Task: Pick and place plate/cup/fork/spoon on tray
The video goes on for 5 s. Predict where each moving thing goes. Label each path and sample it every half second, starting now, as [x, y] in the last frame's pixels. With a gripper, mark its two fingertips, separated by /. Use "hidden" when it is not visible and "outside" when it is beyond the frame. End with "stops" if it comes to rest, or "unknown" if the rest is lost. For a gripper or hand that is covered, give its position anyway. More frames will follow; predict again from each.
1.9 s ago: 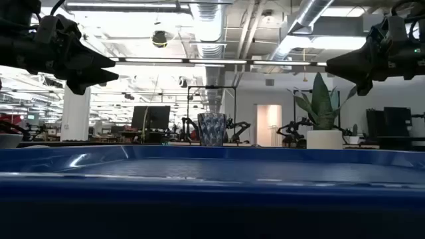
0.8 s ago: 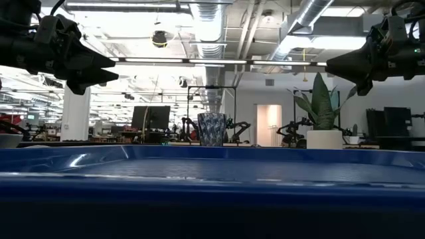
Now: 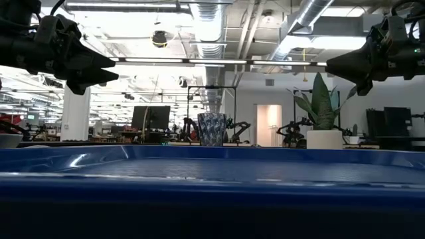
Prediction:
robot's left gripper: [118, 77]/[115, 67] [117, 80]/[115, 64] [117, 83]/[119, 64] [118, 77]/[121, 56] [118, 33]/[113, 10] outside outside [169, 41]/[182, 31] [189, 104]/[202, 96] [194, 112]/[206, 106] [193, 124]/[205, 119]
robot's right gripper: [328, 79]/[326, 84] [327, 79]/[326, 84] [327, 79]/[326, 84] [327, 78]/[326, 84] [331, 45]/[329, 55] outside/[344, 10] [312, 2]/[316, 22] [303, 39]/[314, 53] [303, 58]/[317, 69] [295, 70]/[310, 80] [295, 71]/[310, 81]

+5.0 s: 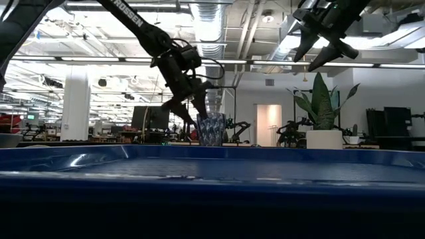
faceted blue translucent cup: [212, 130] [218, 110] [224, 90] [251, 64] [294, 43] [320, 95] [326, 111] [330, 121] [342, 122] [347, 123] [348, 123]
robot's left gripper: [193, 124]/[206, 119] [198, 121]/[201, 120] [204, 106]/[204, 105] [244, 41]/[244, 41] [282, 35]/[282, 35] [311, 83]/[311, 83] [310, 93]/[310, 93] [312, 106]/[312, 106] [325, 95]/[338, 88] [278, 37]/[284, 28] [302, 76]/[302, 76]
robot's right gripper: [295, 71]/[310, 81] [295, 71]/[310, 81] [298, 62]/[311, 74] [331, 59]/[346, 72] [336, 62]/[352, 73] [342, 65]/[358, 75] stops

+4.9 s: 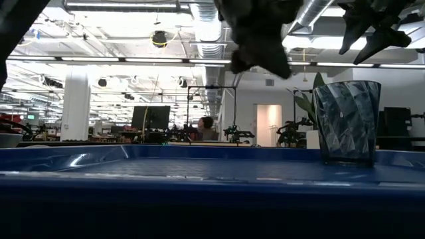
faceted blue translucent cup: [347, 123] [352, 123] [359, 123] stops
robot's left gripper: [290, 76]/[290, 76] [336, 117]/[336, 117] [339, 116]/[339, 116] [247, 78]/[247, 78] [69, 77]/[67, 71] outside outside [77, 91]/[90, 77] [177, 99]/[191, 93] [104, 112]/[103, 104] [11, 118]/[2, 110]
robot's right gripper: [341, 65]/[357, 75] [342, 65]/[356, 75] [342, 65]/[357, 75] [343, 65]/[356, 75] [340, 64]/[354, 74] [337, 62]/[351, 73] [337, 62]/[351, 73] [337, 62]/[351, 73] [336, 64]/[350, 74] [335, 68]/[348, 77] [332, 67]/[346, 76]

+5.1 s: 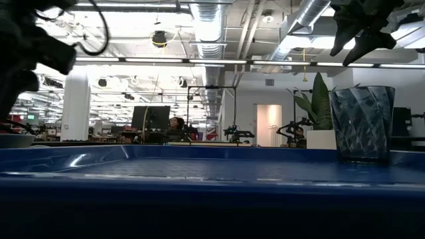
blue-grey plate: [12, 141] [12, 141] [12, 141] [12, 141] [14, 142] [17, 142] [10, 136] [12, 101] [55, 37] [132, 14] [181, 10]
robot's left gripper: outside outside outside outside outside outside outside outside outside [76, 55]/[76, 55] [132, 49]/[132, 49]

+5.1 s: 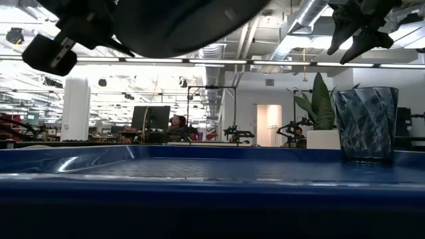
blue-grey plate: [189, 10] [249, 28] [252, 27] [255, 25] [259, 29] [264, 28] [263, 26] [256, 19] [278, 27] [343, 59] [371, 71]
robot's left gripper: [136, 53]/[136, 53] [156, 72]/[156, 72] [162, 66]/[162, 66] [156, 71]/[156, 71] [159, 74]/[159, 73] [169, 69]/[169, 69] [168, 65]/[168, 65] [170, 60]/[170, 60] [191, 59]/[191, 59] [257, 88]/[257, 88] [273, 97]/[273, 97]
robot's right gripper: [329, 65]/[343, 75] [329, 65]/[343, 75] [329, 65]/[343, 75] [339, 79]/[353, 87] [295, 29]/[301, 52] [323, 30]/[331, 57] outside outside outside outside outside

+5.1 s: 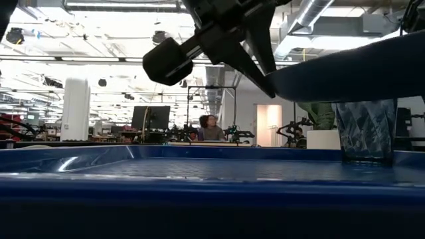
blue-grey plate: [372, 70] [371, 74] [379, 113] [378, 110] [375, 116] [371, 132] [369, 151] [374, 149] [378, 150] [383, 151] [385, 148]
robot's left gripper: [276, 96]/[276, 96] [274, 103]/[274, 103] [281, 126]/[281, 126] [280, 127]/[280, 127] [278, 127]/[278, 127] [265, 135]/[265, 135] [262, 154]/[262, 154] [270, 150]/[270, 150] [276, 146]/[276, 146] [283, 154]/[283, 154] [286, 153]/[286, 153]

